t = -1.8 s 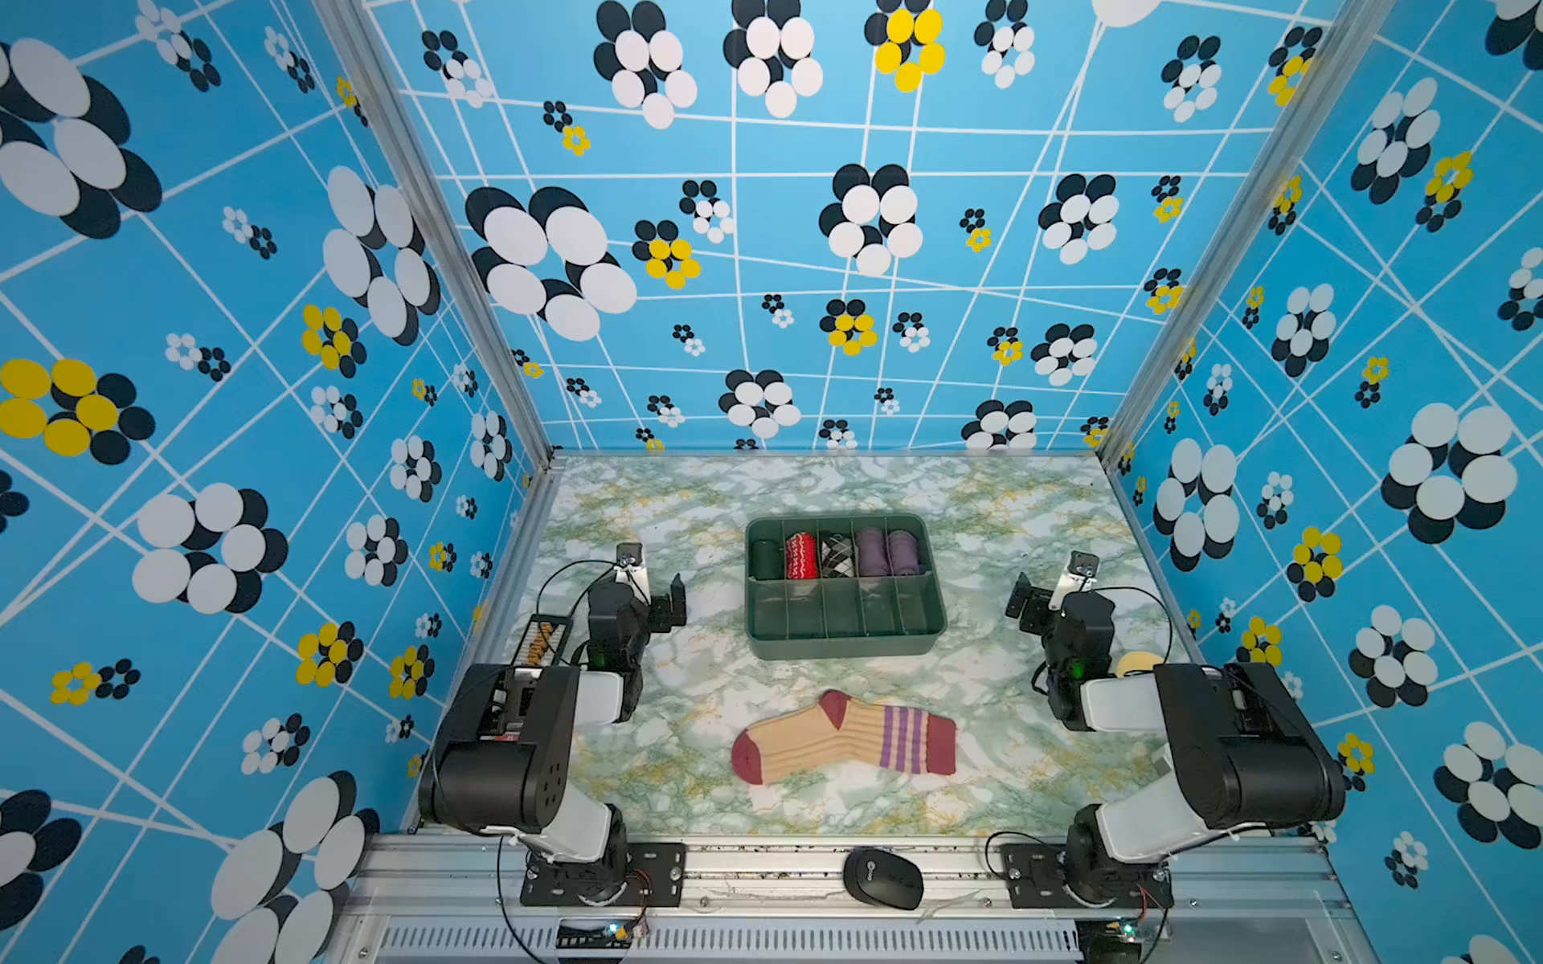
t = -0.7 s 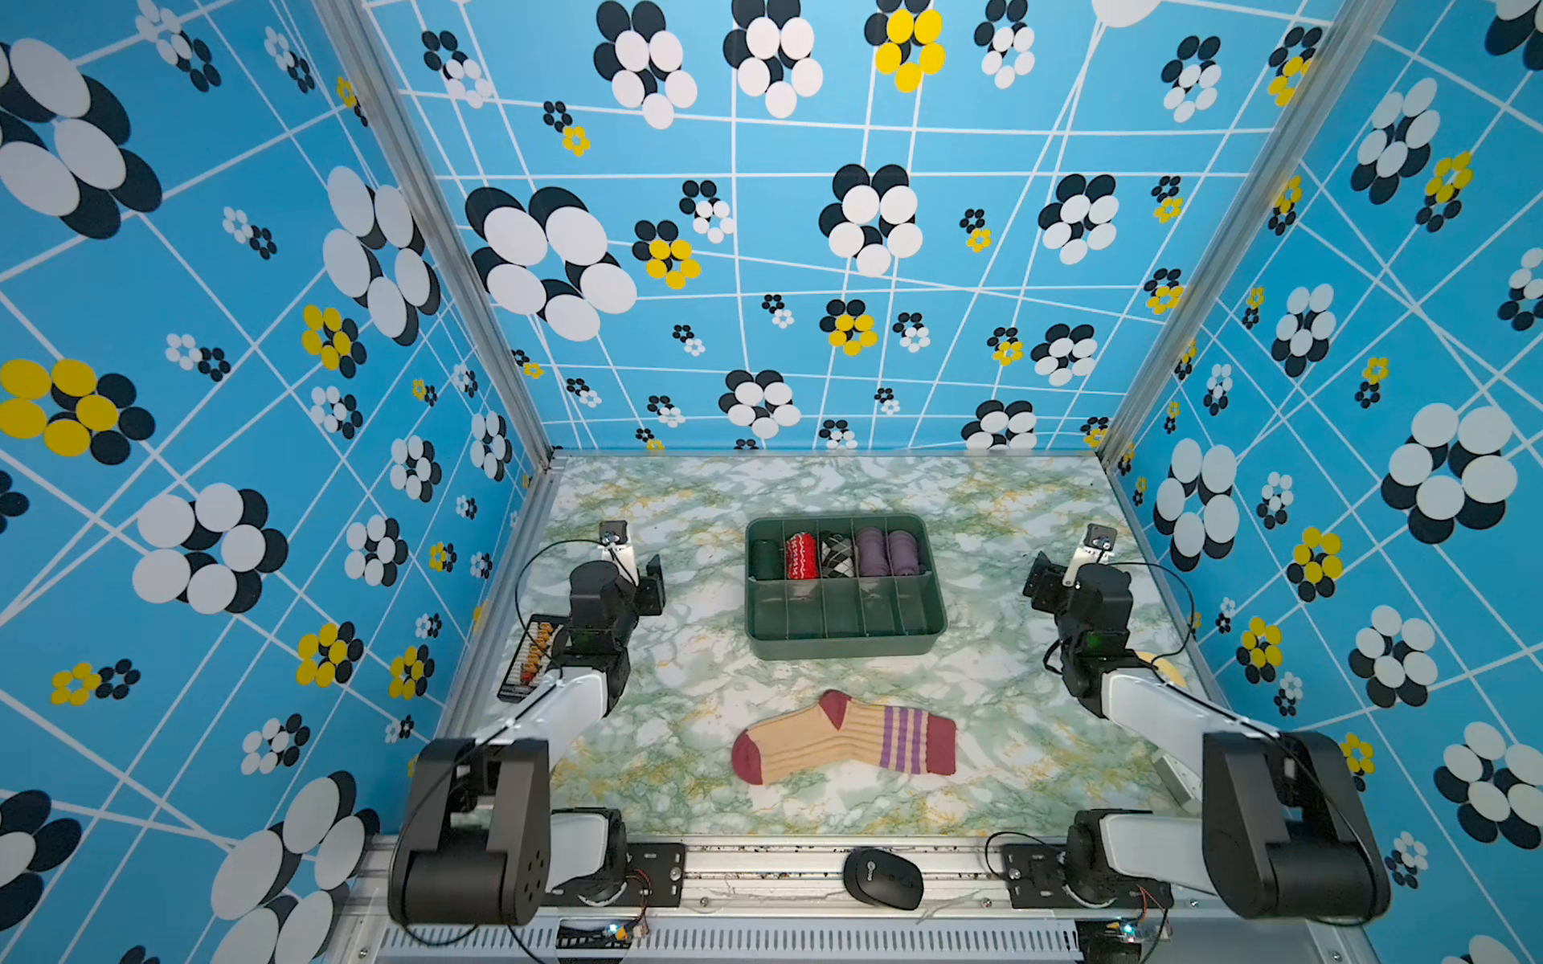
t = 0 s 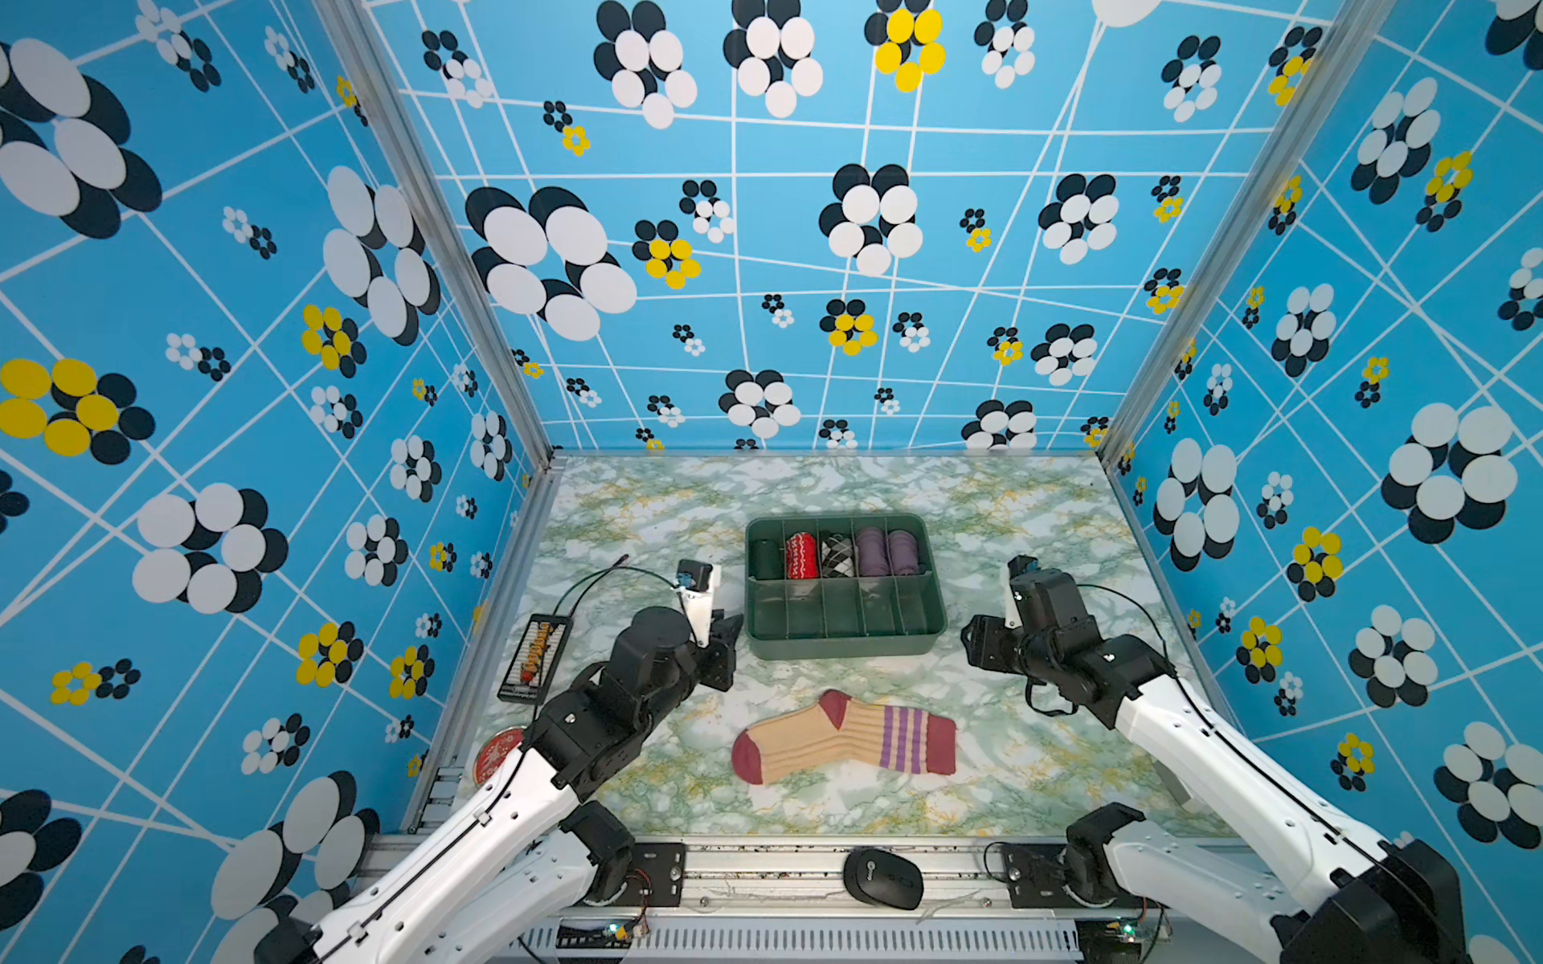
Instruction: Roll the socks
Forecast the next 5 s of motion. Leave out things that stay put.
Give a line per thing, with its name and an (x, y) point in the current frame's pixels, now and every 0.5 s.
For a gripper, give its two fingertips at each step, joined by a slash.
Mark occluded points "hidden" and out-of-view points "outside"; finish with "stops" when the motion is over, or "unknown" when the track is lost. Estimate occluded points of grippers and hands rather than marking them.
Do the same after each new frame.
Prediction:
beige striped sock: (844, 737) (844, 737) (844, 737) (844, 737) (844, 737) (844, 737) (841, 737) (837, 737) (830, 737) (817, 738) (812, 739)
robot's left gripper: (726, 614)/(741, 618) (766, 661)/(778, 666) (771, 666)/(783, 670) (773, 665)/(785, 669) (773, 666)/(785, 671) (773, 668)/(785, 672) (771, 670)/(782, 674) (770, 673)/(781, 676) (769, 673)/(780, 677) stops
robot's right gripper: (965, 634)/(1000, 639) (959, 722)/(980, 727) (947, 757)/(968, 763) (946, 762)/(966, 769) (941, 759)/(958, 766) (937, 761)/(952, 767) (941, 762)/(943, 763) (949, 764)/(950, 764) (926, 745)/(927, 745) (895, 737)/(897, 737) (873, 744)/(874, 744)

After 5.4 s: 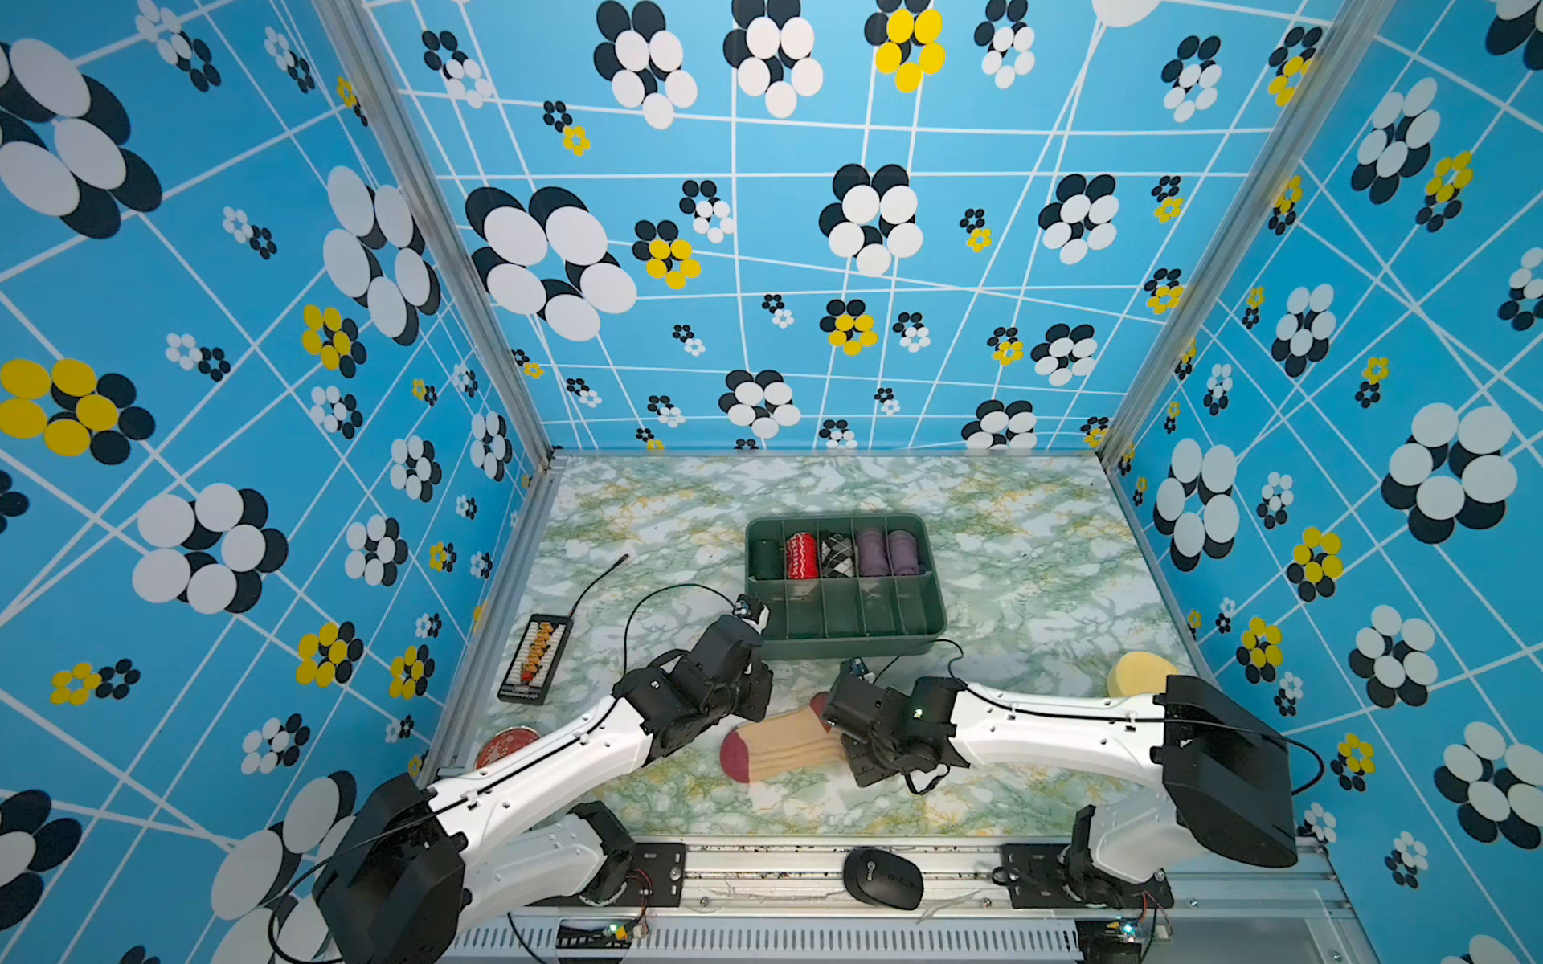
robot's left gripper: (756, 672)/(767, 675) (756, 672)/(767, 675) (761, 674)/(767, 676) (842, 705)/(843, 707) (890, 730)/(891, 731) (883, 724)/(884, 724) stops
robot's right gripper: (866, 754)/(867, 753) (841, 755)/(865, 746) (865, 721)/(884, 718) (922, 737)/(929, 738) (929, 736)/(938, 738) (927, 738)/(935, 740) (914, 741)/(921, 743) (887, 728)/(891, 729) (881, 744)/(883, 745) stops

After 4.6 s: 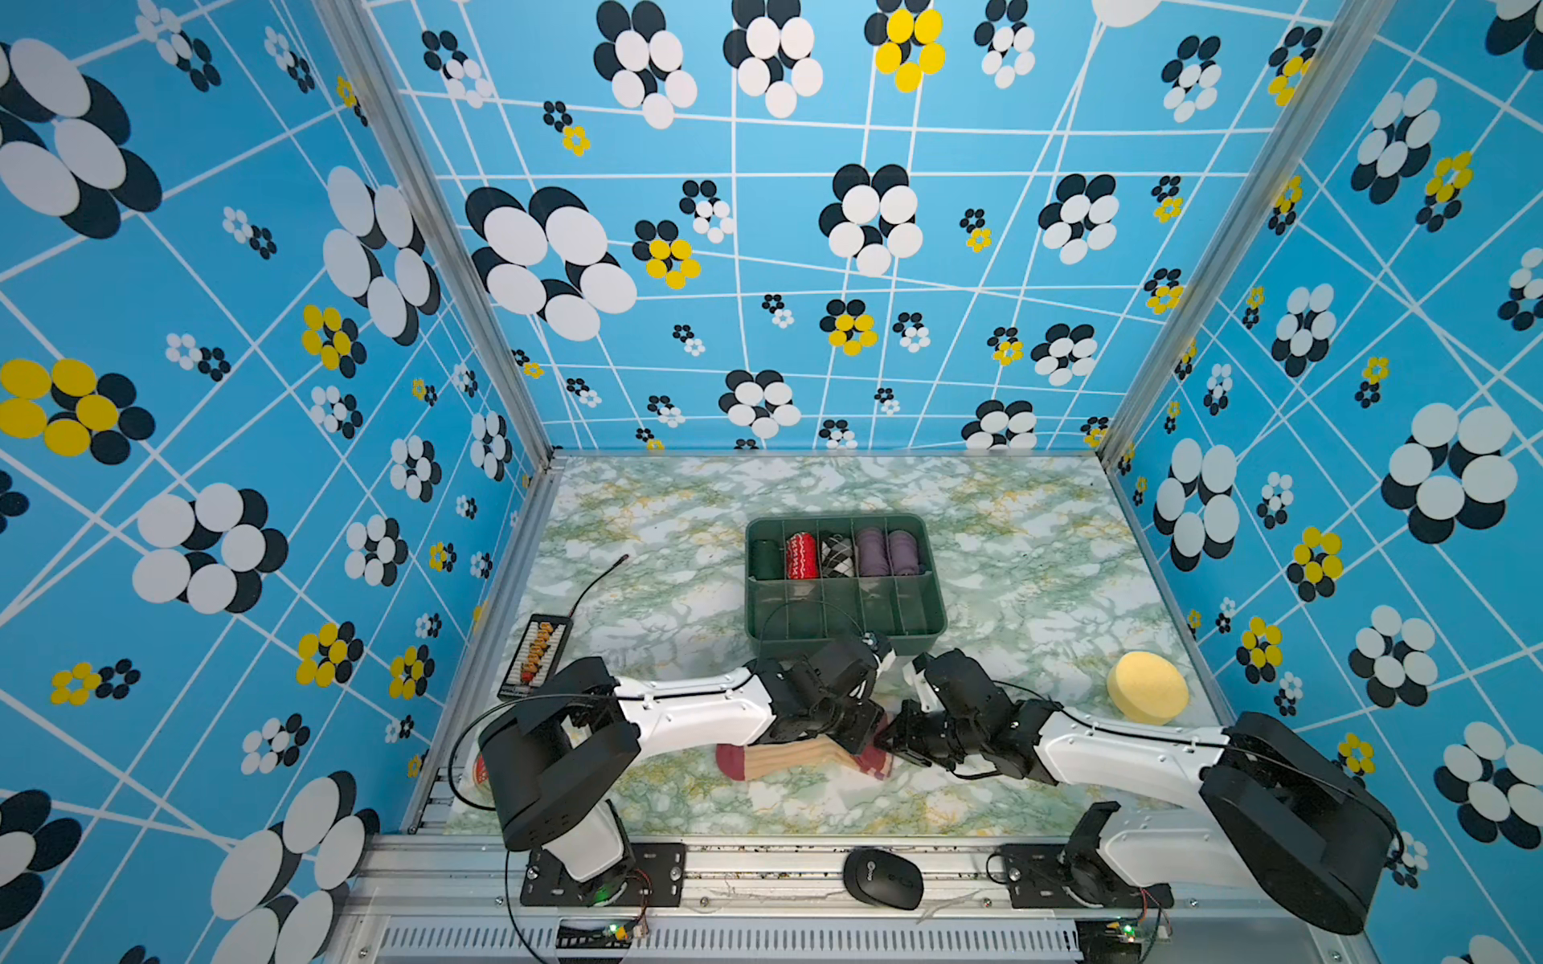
beige striped sock: (805, 740) (805, 740) (807, 740) (808, 740) (808, 740) (808, 740) (810, 738) (811, 737) (818, 736) (835, 734) (854, 733)
robot's left gripper: (873, 721)/(874, 721) (876, 738)/(876, 739) (862, 757)/(863, 757) (859, 760)/(859, 760) (859, 759)/(859, 759) (861, 758)/(861, 758) (864, 758)/(864, 758) (866, 757)/(866, 757) (866, 755)/(866, 756) (867, 730)/(867, 730) (831, 741)/(832, 741)
robot's right gripper: (877, 742)/(878, 743) (878, 742)/(880, 743) (879, 742)/(880, 742) (878, 738)/(886, 741) (895, 739)/(906, 744) (898, 746)/(909, 752) (891, 742)/(902, 748) (887, 738)/(894, 742) (896, 734)/(897, 734) (913, 729)/(915, 729) (931, 721)/(932, 721)

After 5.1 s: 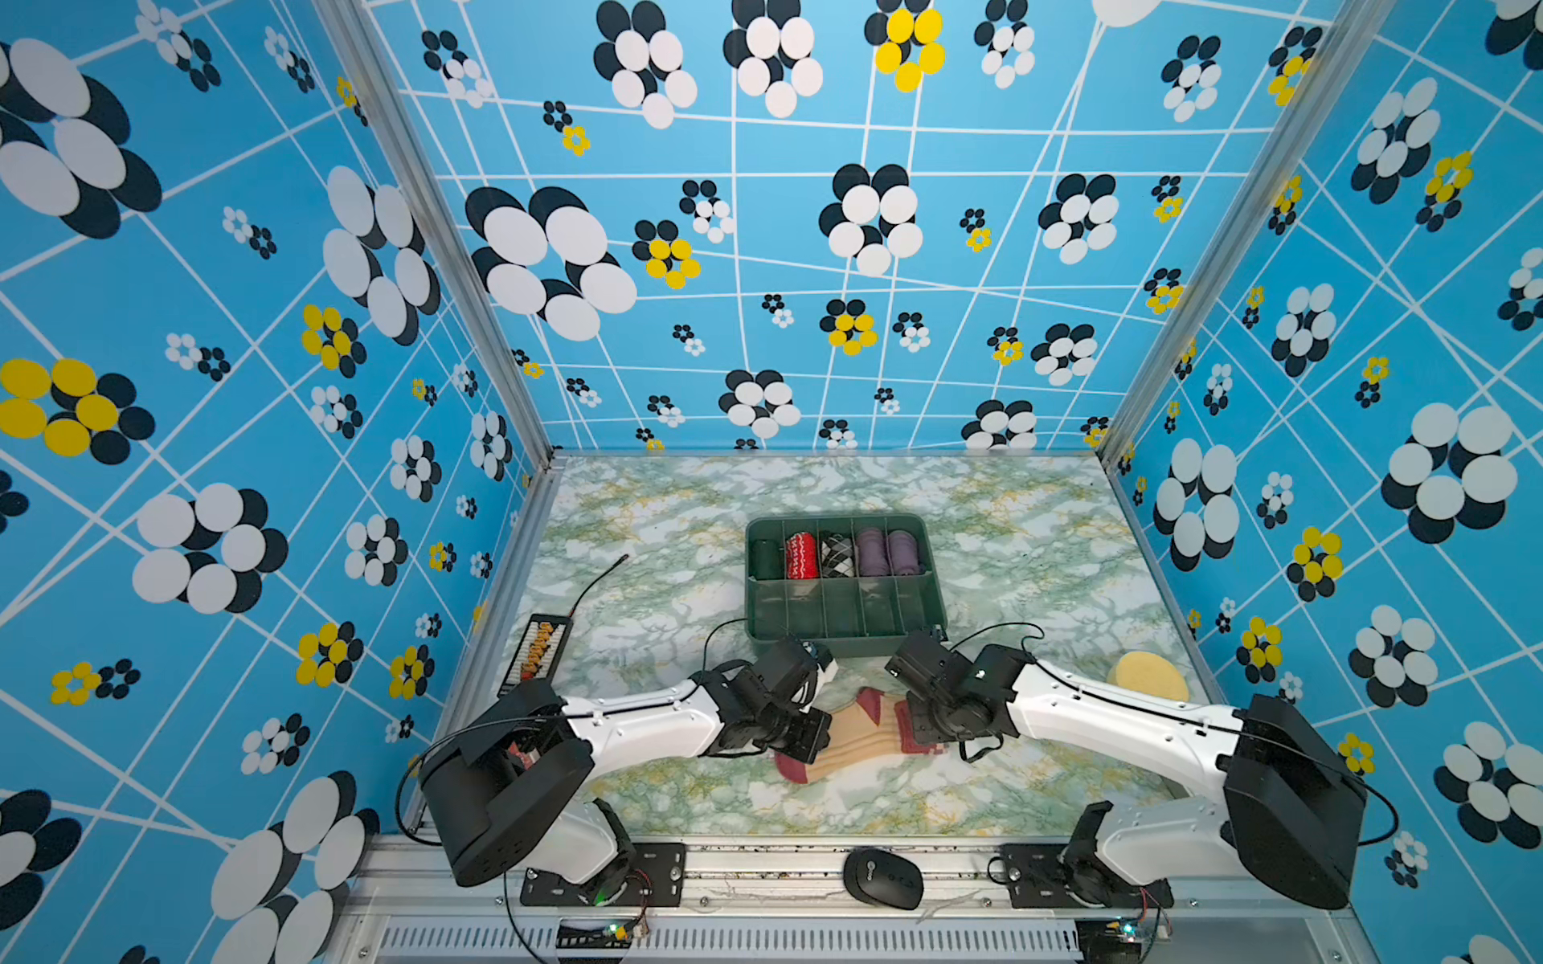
beige striped sock: (858, 733) (854, 733) (843, 734) (832, 736) (826, 739) stops
robot's right gripper: (933, 720)/(935, 719) (933, 711)/(935, 710) (913, 710)/(914, 709) (907, 709)/(908, 709) (895, 714)/(896, 713) (888, 719)/(889, 718) (874, 725)/(883, 719) (864, 731)/(874, 725) (851, 733)/(870, 726) stops

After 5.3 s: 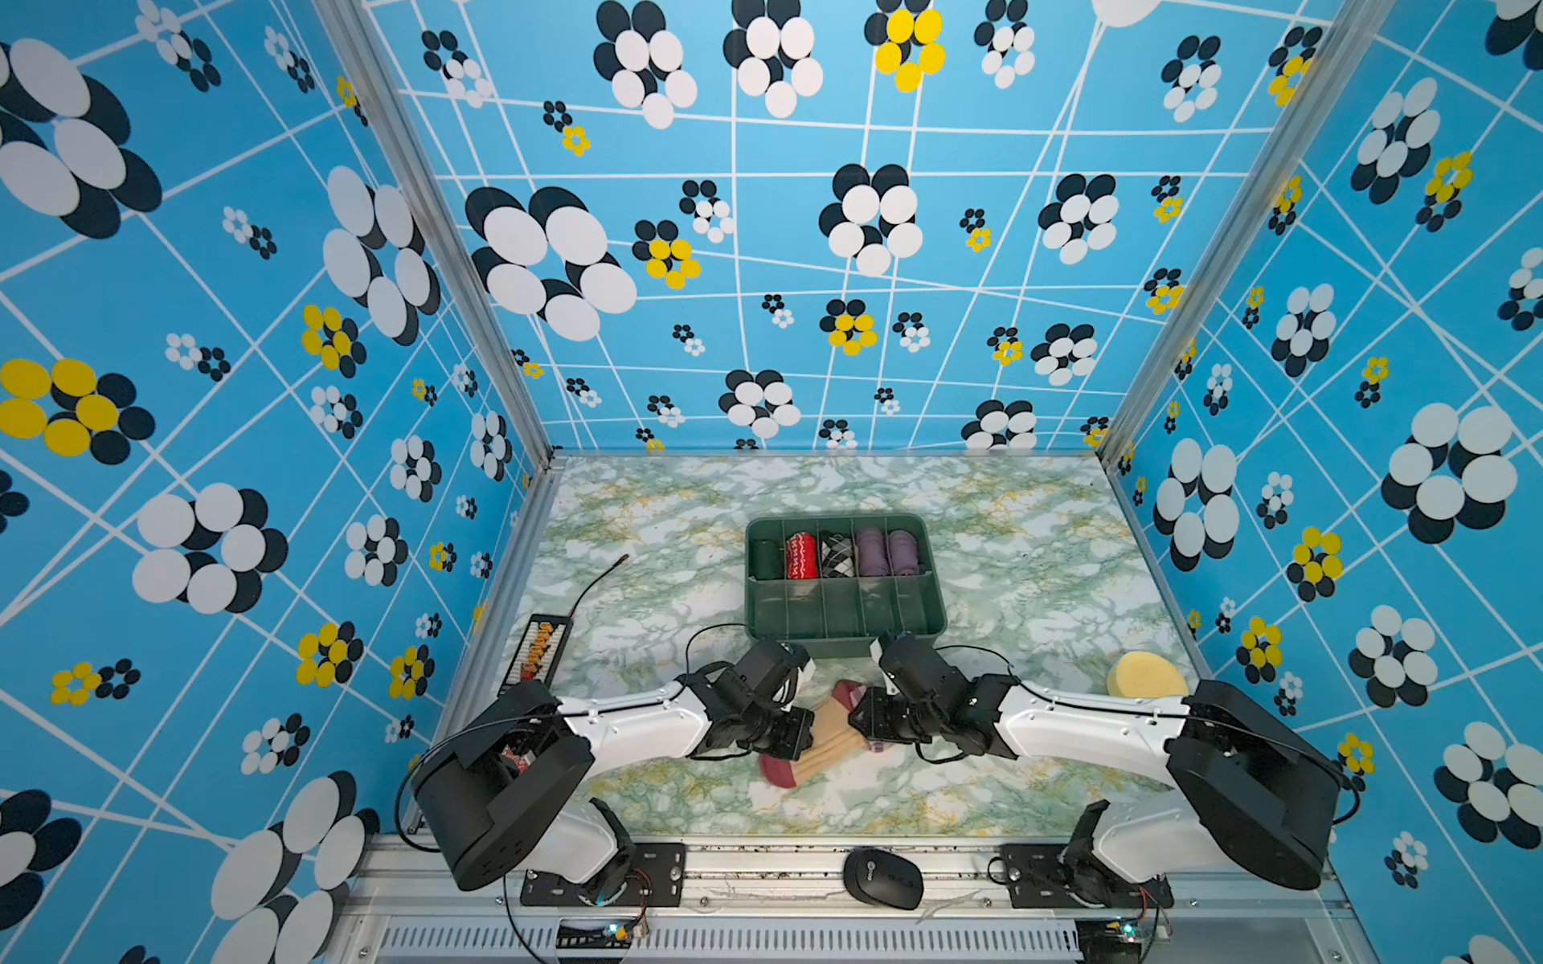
beige striped sock: (822, 730) (829, 728) (837, 728) (839, 725) (841, 725) (843, 725) (846, 723) (849, 722) (851, 730) (863, 741) (868, 745)
robot's left gripper: (811, 743)/(811, 743) (813, 744)/(813, 744) (816, 742)/(816, 742) (815, 739)/(815, 739) (874, 690)/(874, 690) (899, 704)/(899, 704) (897, 705)/(897, 705) (897, 703)/(897, 703) (906, 670)/(906, 670) (907, 692)/(907, 692) (929, 715)/(929, 715)
robot's right gripper: (851, 719)/(864, 720) (856, 709)/(864, 711) (874, 708)/(881, 710) (875, 707)/(880, 709) (884, 708)/(884, 709) (885, 709)/(885, 709) (889, 708)/(890, 708) (889, 707)/(889, 708) (889, 731)/(890, 731) (911, 743)/(912, 743) (912, 742)/(912, 742)

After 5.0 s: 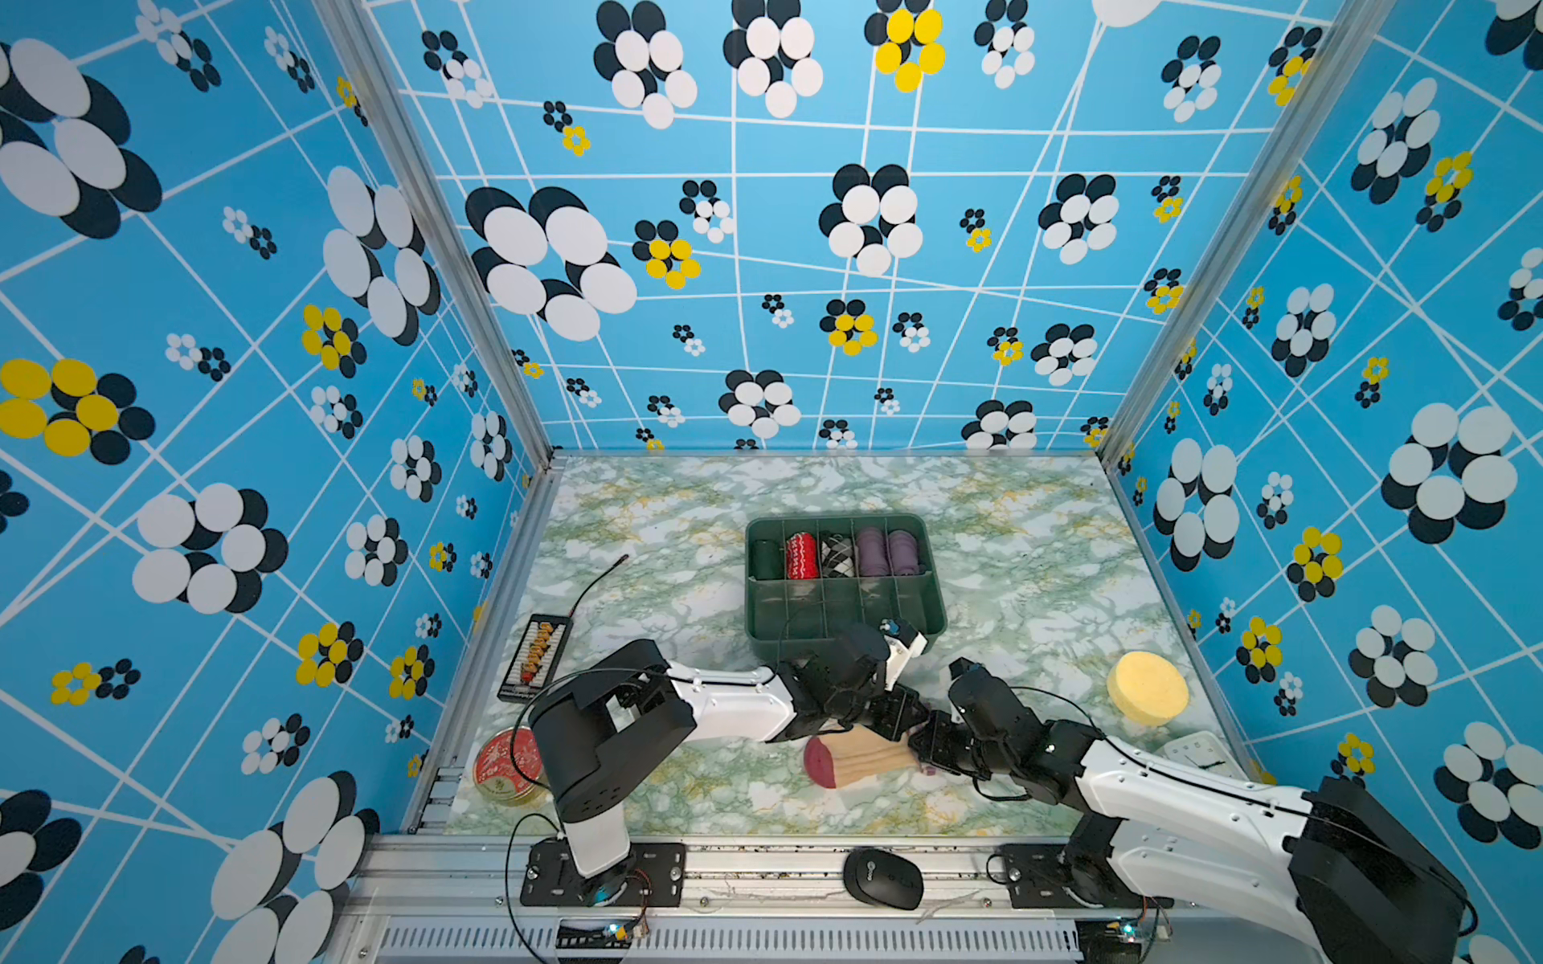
robot's right gripper: (912, 742)/(912, 742) (911, 742)/(912, 742) (912, 741)/(912, 742) (914, 734)/(926, 738) (942, 722)/(954, 726) (947, 736)/(954, 738) (947, 742)/(951, 743) (940, 738)/(954, 742) stops

